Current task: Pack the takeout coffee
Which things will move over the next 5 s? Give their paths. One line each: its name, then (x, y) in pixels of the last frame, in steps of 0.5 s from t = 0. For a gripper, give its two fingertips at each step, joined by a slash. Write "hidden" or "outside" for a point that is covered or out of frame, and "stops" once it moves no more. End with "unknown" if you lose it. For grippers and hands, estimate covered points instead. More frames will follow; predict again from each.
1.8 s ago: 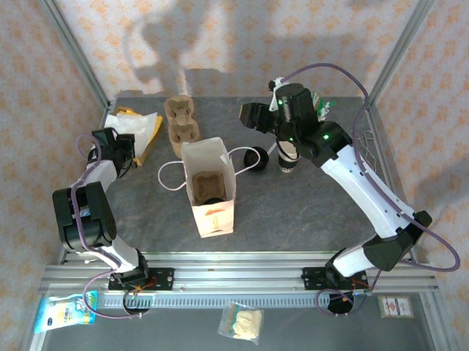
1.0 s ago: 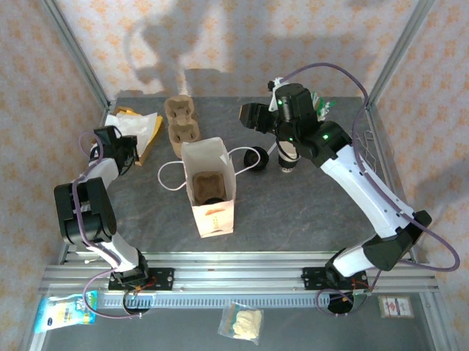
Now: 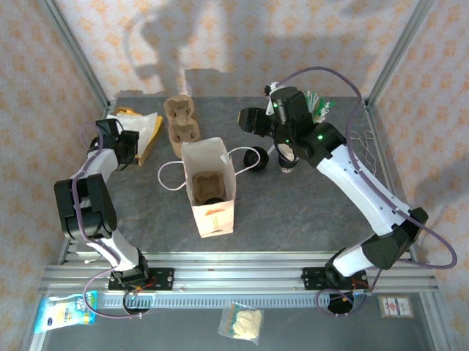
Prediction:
robot's left gripper: (136, 155)/(137, 138) (141, 153)/(141, 142) (141, 152)/(142, 142) (139, 153)/(140, 138) (142, 159)/(143, 145) (141, 154)/(142, 146) (141, 151)/(141, 149) (137, 146)/(137, 141) (126, 163)/(129, 143) (116, 169)/(117, 153) (117, 162)/(118, 152)

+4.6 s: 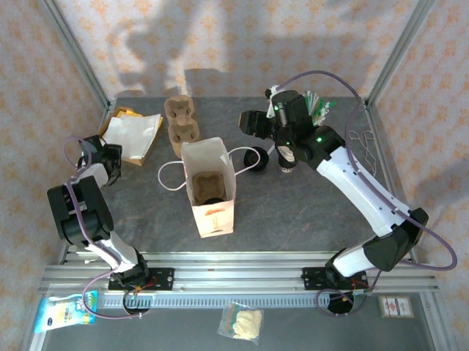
white paper napkin: (132, 135) (131, 135) (131, 135) (130, 135) (119, 133) (108, 132) (105, 114) (129, 85) (151, 82) (155, 85) (172, 90)
robot's left gripper: (116, 166)/(117, 151) (118, 161)/(118, 153) (117, 154)/(117, 153) (108, 144)/(108, 144) (107, 154)/(107, 153) (92, 133)/(92, 133) (96, 93)/(96, 92) (115, 60)/(115, 60) (136, 58)/(136, 58) (143, 60)/(143, 60) (144, 69)/(145, 55)
robot's right gripper: (244, 118)/(261, 120) (243, 120)/(260, 122) (242, 121)/(259, 122) (242, 121)/(259, 122) (245, 118)/(262, 120) (245, 103)/(262, 105) (235, 90)/(253, 90) (205, 126)/(221, 104) (171, 116)/(191, 89) (169, 94)/(183, 82) (185, 94)/(185, 94)

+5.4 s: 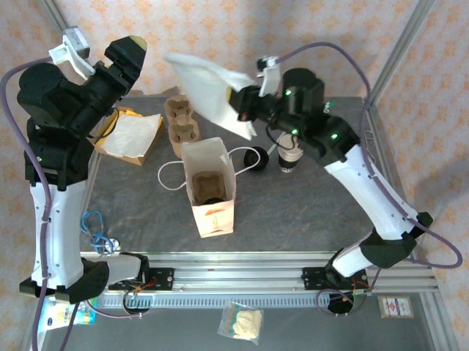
white paper napkin: (213, 94) (236, 116) (235, 114) (235, 112) (234, 110) (224, 111) (213, 111) (204, 124) (204, 138) (200, 144) (199, 145)
robot's left gripper: (133, 58)/(141, 41) (150, 95)/(169, 82) (176, 101)/(189, 85) (198, 117)/(197, 90) (212, 115)/(210, 96) (208, 104)/(208, 104) (189, 93)/(189, 92) (194, 117)/(194, 117) (194, 134)/(195, 134) (191, 137)/(192, 137) (188, 143)/(189, 143)
robot's right gripper: (228, 91)/(228, 91) (242, 97)/(242, 97) (248, 90)/(248, 90) (229, 106)/(229, 105) (232, 114)/(232, 114) (234, 114)/(240, 109) (299, 96)/(321, 94) (292, 98)/(316, 99) (292, 97)/(316, 99) (288, 97)/(312, 98) (287, 97)/(311, 98)

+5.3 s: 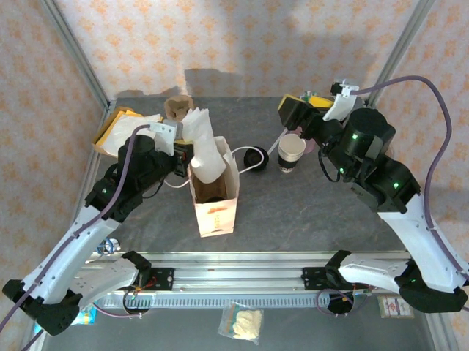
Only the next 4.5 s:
white paper napkin: (203, 146) (202, 148) (204, 146) (209, 161) (213, 191) stops
robot's left gripper: (192, 143)/(192, 143) (191, 148)/(192, 148) (190, 147)/(191, 148) (193, 154)/(193, 155) (176, 141)/(200, 159) (78, 117)/(117, 106) (86, 179)/(112, 159) (110, 195)/(133, 181) (127, 167)/(151, 160) (135, 163)/(161, 159)
robot's right gripper: (286, 97)/(310, 98) (280, 95)/(304, 97) (276, 94)/(300, 96) (270, 95)/(295, 96) (270, 94)/(295, 95) (308, 99)/(334, 111) (340, 151)/(360, 171) (334, 169)/(357, 184) (325, 163)/(349, 172) (322, 159)/(347, 167)

